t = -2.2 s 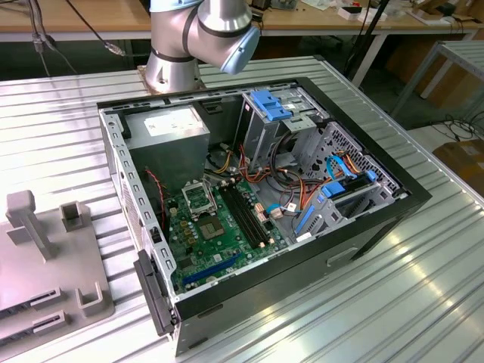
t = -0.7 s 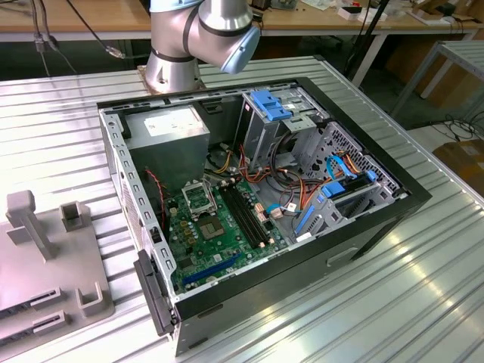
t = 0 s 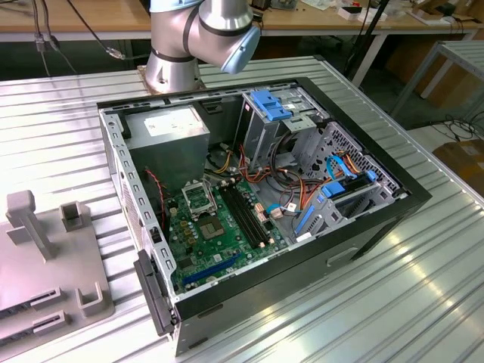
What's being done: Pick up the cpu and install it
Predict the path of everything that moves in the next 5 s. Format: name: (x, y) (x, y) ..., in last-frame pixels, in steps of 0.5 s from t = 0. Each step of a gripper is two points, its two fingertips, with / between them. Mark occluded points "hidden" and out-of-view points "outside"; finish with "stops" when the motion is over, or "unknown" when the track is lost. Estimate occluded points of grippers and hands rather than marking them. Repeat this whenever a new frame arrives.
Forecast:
gripper: outside outside outside outside outside outside outside outside outside (3, 179)/outside (13, 177)/outside

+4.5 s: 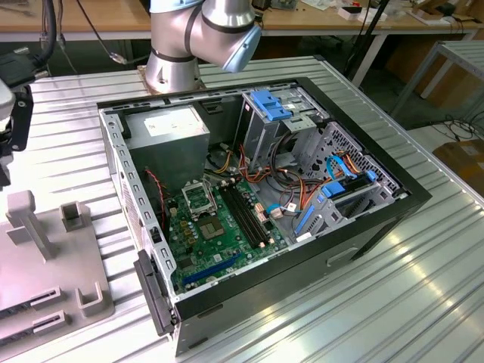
silver square CPU chip: hidden (0, 178) (3, 179) (8, 181) (21, 178) (35, 176) (51, 173) (65, 170) (77, 168) (84, 166) (96, 164)
gripper: (3, 179)/outside (13, 177)/outside (22, 176)/outside (30, 178)/outside (41, 176)/outside (55, 174)/(14, 182) (71, 170)/(32, 178) (86, 168)/(47, 175) (95, 166)/(58, 173) (102, 164)/(65, 171) (111, 163)/(75, 169)

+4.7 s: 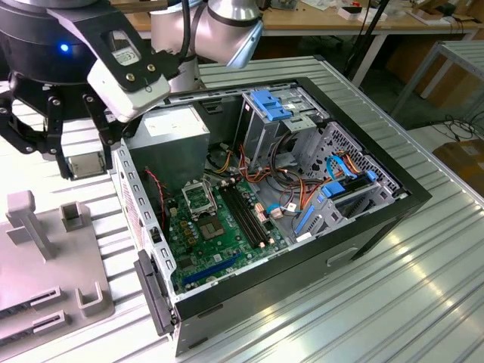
silver square CPU chip: (87, 166) (102, 162) (118, 159) (133, 156) (148, 153) (163, 150) (178, 147) (188, 145) (194, 144) (203, 143) (212, 142)
gripper: (105, 164)/(68, 171) (117, 161)/(82, 168) (131, 158)/(98, 165) (146, 155)/(114, 162) (163, 152)/(132, 158) (180, 149)/(151, 154) (193, 146)/(165, 151) (202, 144)/(175, 149) (206, 143)/(179, 148) (217, 142)/(191, 148) (228, 140)/(203, 146)

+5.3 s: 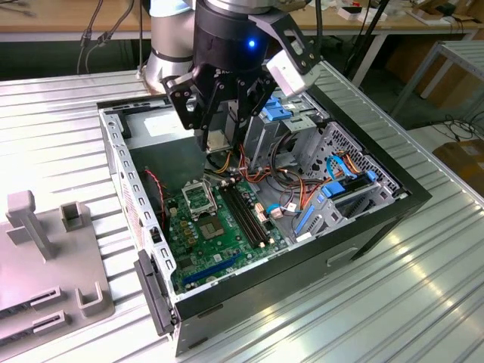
silver square CPU chip: (218, 141) (218, 142) (217, 143) (217, 144) (217, 145) (217, 146) (216, 146) (216, 148) stops

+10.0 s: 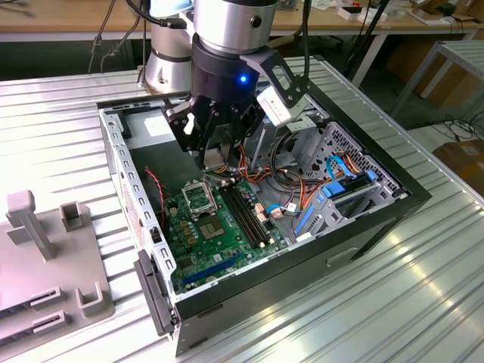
silver square CPU chip: (214, 160) (214, 160) (215, 162) (216, 165) (219, 171) (222, 175) (222, 175) (222, 180) (222, 186) (221, 191) (220, 195)
gripper: (224, 158)/(200, 165) (223, 158)/(200, 164) (223, 158)/(200, 165) (226, 165)/(202, 172) (230, 171)/(208, 177) (231, 174)/(209, 181) (232, 174)/(209, 181) (231, 178)/(209, 184) (231, 184)/(210, 191) (231, 190)/(209, 196) (230, 194)/(208, 201)

